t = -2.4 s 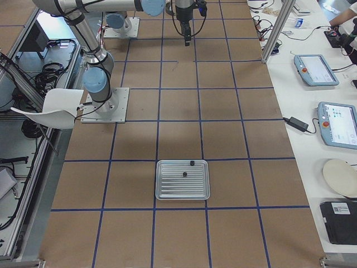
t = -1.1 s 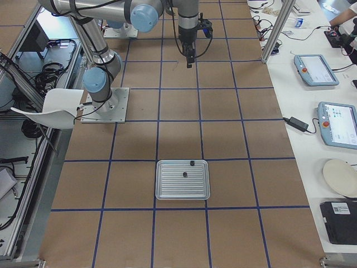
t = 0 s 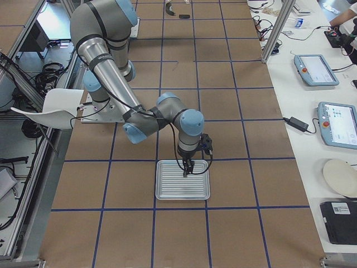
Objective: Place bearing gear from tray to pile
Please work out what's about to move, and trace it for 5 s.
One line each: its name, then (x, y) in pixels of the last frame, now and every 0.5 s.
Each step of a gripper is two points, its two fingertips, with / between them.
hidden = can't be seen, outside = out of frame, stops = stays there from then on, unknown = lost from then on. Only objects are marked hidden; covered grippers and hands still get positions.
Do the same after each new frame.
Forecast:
small black bearing gear: (185, 174) hidden hidden hidden hidden hidden hidden hidden hidden hidden (182, 53)
robot's right gripper: (182, 154)/(186, 171) (183, 166)/(187, 183) (183, 166)/(188, 182) (183, 166)/(187, 180) (184, 168)/(187, 180) (184, 172)/(185, 177) (191, 161)/(192, 165) (206, 104)/(206, 107) (196, 58)/(196, 61) (182, 49)/(182, 51) (182, 50)/(182, 54)

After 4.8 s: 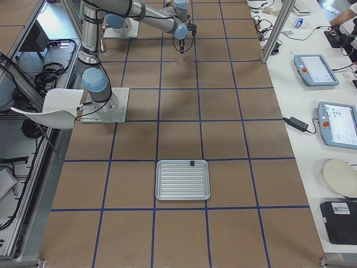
robot's left gripper: outside outside outside (189, 8)/(189, 16) (188, 30)/(188, 38) (185, 42)/(185, 51) (183, 48)/(183, 55) (182, 50)/(182, 56) (183, 52)/(183, 54) (193, 33)/(193, 35) (198, 6)/(198, 8)
robot's right gripper: (182, 51)/(182, 53) (185, 50)/(186, 55) (202, 61)/(206, 71) (211, 89)/(218, 100) (202, 121)/(210, 135) (197, 132)/(206, 146) (196, 133)/(205, 147) (195, 134)/(204, 148) (194, 129)/(204, 143) (194, 130)/(204, 143) (188, 140)/(202, 150)

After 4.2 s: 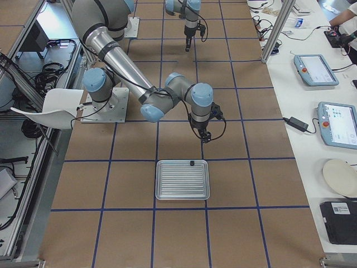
small black bearing gear: (187, 51) hidden hidden hidden (186, 7) (183, 11) stops
small black bearing gear: (192, 163) (192, 163) (192, 163) (192, 163) (192, 163) (192, 163) (192, 163) (192, 163) (192, 163) (193, 163) (196, 153)
robot's left gripper: (186, 47)/(186, 50) (197, 19)/(197, 21) (197, 1)/(196, 3) outside (185, 3)/(184, 4) (182, 5)/(182, 6) (182, 6)/(182, 7) (182, 6)/(182, 8) (182, 5)/(182, 8) outside/(183, 4) outside
robot's right gripper: (194, 128)/(204, 142) (192, 132)/(204, 145) (185, 146)/(200, 154) (184, 161)/(201, 165) (184, 163)/(200, 167) (184, 163)/(199, 166) (185, 164)/(198, 166) (186, 163)/(197, 165) (187, 164)/(196, 166) (189, 164)/(195, 165) (194, 158)/(198, 160)

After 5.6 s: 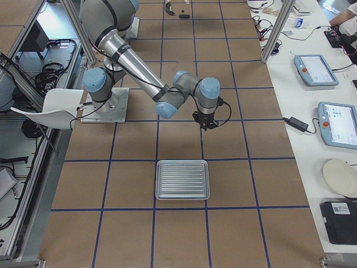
small black bearing gear: (205, 129) (201, 102) (193, 78) (185, 55) stops
robot's left gripper: outside outside outside outside outside/(194, 2) (193, 6)/(194, 13) (192, 24)/(194, 32) (187, 36)/(189, 44) (184, 44)/(186, 51) (183, 47)/(186, 55) (183, 50)/(185, 55)
robot's right gripper: (203, 127)/(206, 129) (205, 86)/(207, 88) (194, 61)/(195, 63) (185, 53)/(186, 55) (189, 50)/(190, 56) (197, 42)/(200, 53) (193, 27)/(196, 38) (188, 25)/(192, 35) (191, 30)/(194, 40) (193, 31)/(196, 43) (193, 32)/(196, 44)

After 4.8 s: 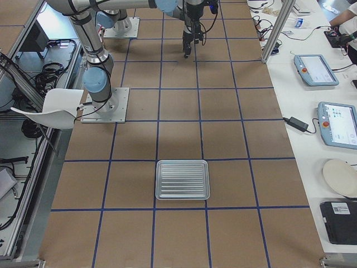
robot's left gripper: (183, 49)/(185, 55) (184, 51)/(185, 54) (189, 45)/(189, 47) (197, 20)/(197, 22) outside/(193, 0) outside (186, 0)/(186, 2) (184, 2)/(183, 3) stops

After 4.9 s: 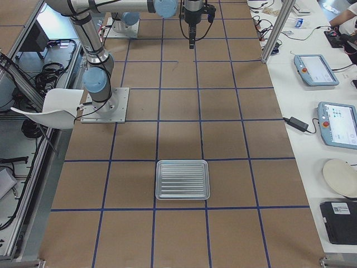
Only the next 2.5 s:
robot's left gripper: (183, 3)/(182, 5) outside/(183, 1) outside outside outside outside

